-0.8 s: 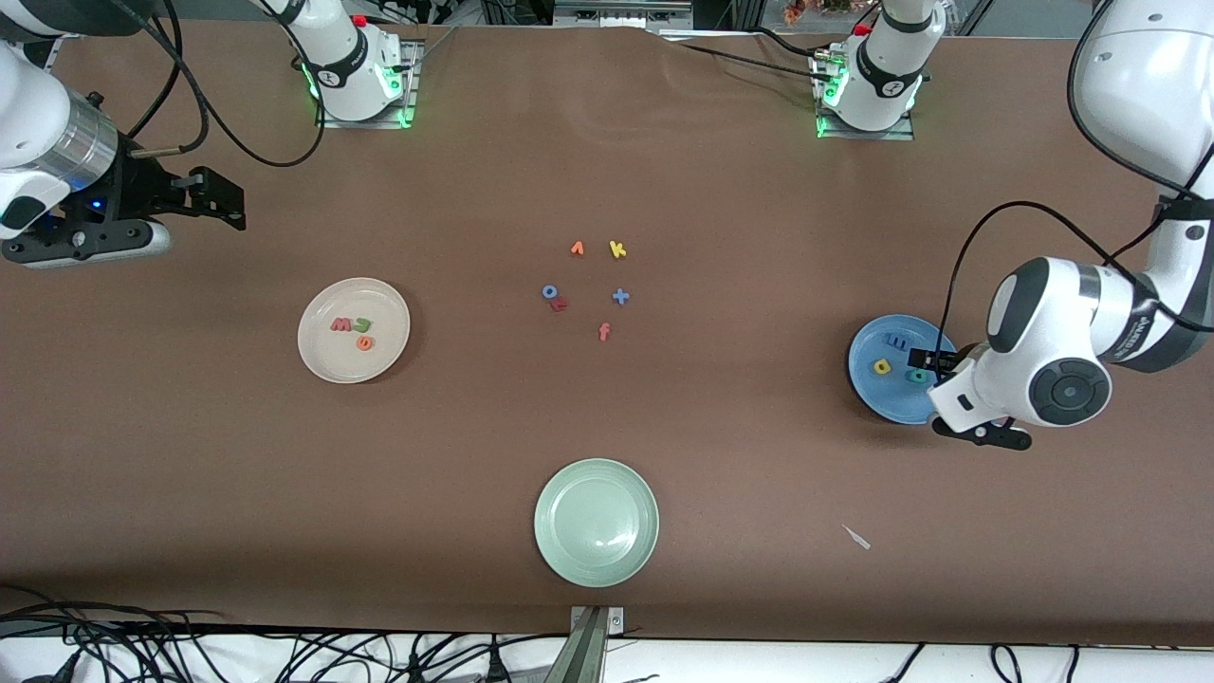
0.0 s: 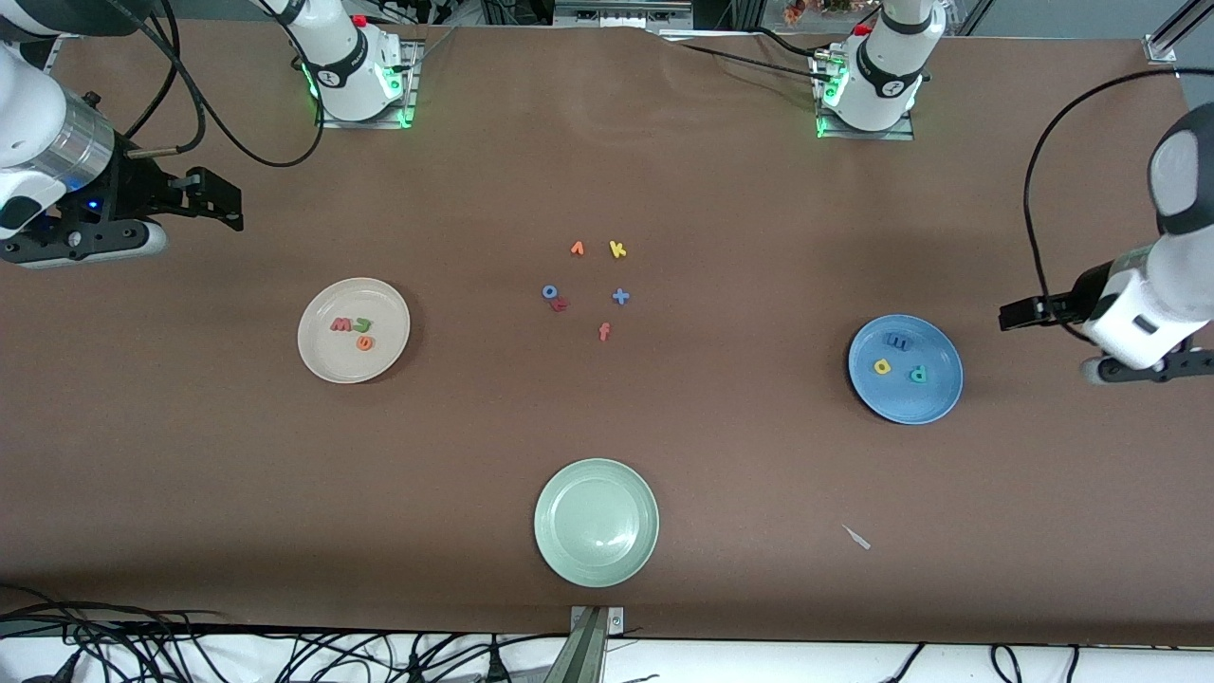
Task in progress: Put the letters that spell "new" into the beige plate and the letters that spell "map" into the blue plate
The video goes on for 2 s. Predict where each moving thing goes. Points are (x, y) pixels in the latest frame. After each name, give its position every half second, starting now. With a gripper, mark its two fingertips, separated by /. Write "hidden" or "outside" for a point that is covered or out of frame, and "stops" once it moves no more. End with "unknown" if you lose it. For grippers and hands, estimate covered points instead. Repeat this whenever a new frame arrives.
robot's left gripper: (1002, 324)/(1068, 318) (1001, 280)/(1072, 276) (1025, 231)/(1103, 225) stops

